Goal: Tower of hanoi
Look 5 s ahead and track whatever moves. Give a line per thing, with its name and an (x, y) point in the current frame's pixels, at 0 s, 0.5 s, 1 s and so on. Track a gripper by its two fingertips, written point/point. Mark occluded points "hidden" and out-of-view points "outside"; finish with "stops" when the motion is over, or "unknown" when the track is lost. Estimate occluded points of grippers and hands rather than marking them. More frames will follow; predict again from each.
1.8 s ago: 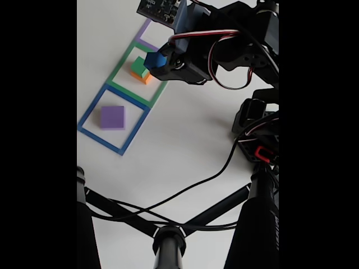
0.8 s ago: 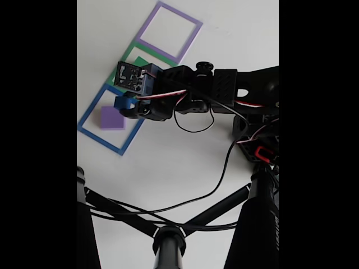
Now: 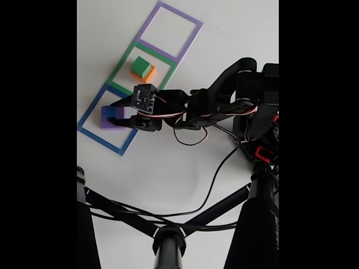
black robot gripper: (110, 105)/(108, 119) (111, 106)/(108, 120) (109, 104)/(106, 127) (111, 94)/(107, 121) (130, 74)/(126, 86) (151, 60)/(142, 77) (171, 46)/(158, 68) (167, 52)/(151, 79) (161, 55)/(144, 83) (153, 56)/(137, 83) (145, 57)/(131, 82)

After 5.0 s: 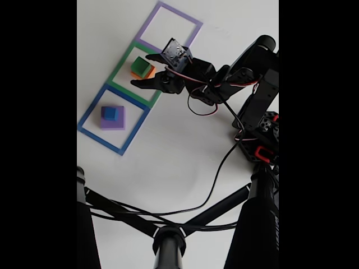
green cube: (141, 67) (141, 67) (140, 65) (138, 47) (157, 32) (193, 17) (205, 16) (194, 27) (184, 29) (177, 30) (174, 31)
black robot gripper: (145, 57)/(131, 82) (144, 59)/(134, 73) (142, 56)/(133, 72) (142, 38)/(131, 55) (164, 23)/(151, 43) (198, 8)/(185, 26) (210, 8)/(196, 22) (200, 21)/(185, 31) (190, 24)/(175, 32) (183, 25)/(168, 33) (181, 26)/(159, 41)

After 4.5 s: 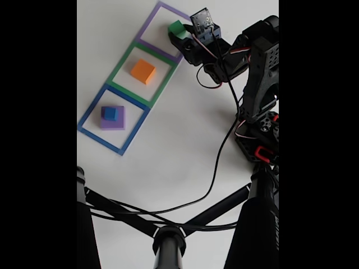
black robot gripper: (183, 25)/(168, 33) (181, 26)/(159, 41) (190, 12)/(167, 26) (198, 23)/(184, 36) (193, 43)/(187, 54) (163, 73)/(160, 91) (137, 89)/(132, 126) (127, 91)/(123, 132) (117, 93)/(114, 134) (110, 101)/(109, 141) (107, 105)/(106, 142)

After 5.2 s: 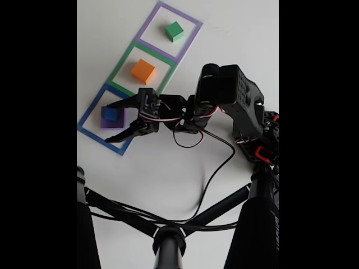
small blue cube: (111, 114) (111, 115) (112, 115) (104, 112) (106, 77) (150, 31) hidden hidden hidden (185, 11) (181, 17)
black robot gripper: (107, 106)/(105, 141) (105, 108)/(104, 123) (107, 108)/(105, 122) (100, 104)/(98, 119) (103, 69)/(97, 86) (152, 21)/(140, 42) (190, 2)/(178, 7) (199, 0)/(187, 1) (203, 0)/(189, 2) (191, 4)/(179, 11) (185, 11)/(172, 18)

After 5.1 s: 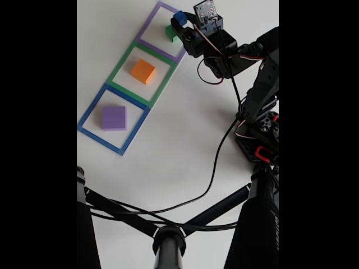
small blue cube: (180, 19) (177, 22) (175, 25) stops
black robot gripper: (183, 12)/(171, 20) (179, 15)/(167, 22) (178, 18)/(166, 26) (177, 17)/(158, 30) (180, 3)/(158, 21) (186, 17)/(171, 32) (192, 38)/(188, 47) (178, 46)/(162, 72) (164, 51)/(146, 83) (160, 51)/(140, 84) (158, 51)/(139, 83)

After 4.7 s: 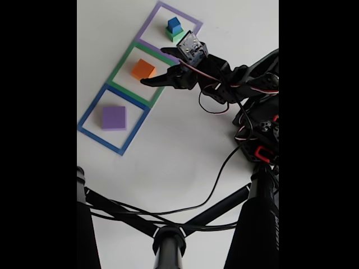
orange block: (143, 72) (143, 72) (143, 72) (143, 72) (143, 72) (140, 67) (135, 53) (138, 64) (144, 82) (138, 100) (119, 113)
black robot gripper: (160, 50)/(140, 81) (157, 52)/(138, 83) (153, 57)/(136, 87) (150, 62)/(135, 90) (149, 64)/(136, 85) (146, 58)/(134, 77) (141, 43)/(129, 64) (144, 52)/(133, 76) (148, 68)/(140, 95) (141, 85)/(135, 112) (121, 100)/(116, 124)

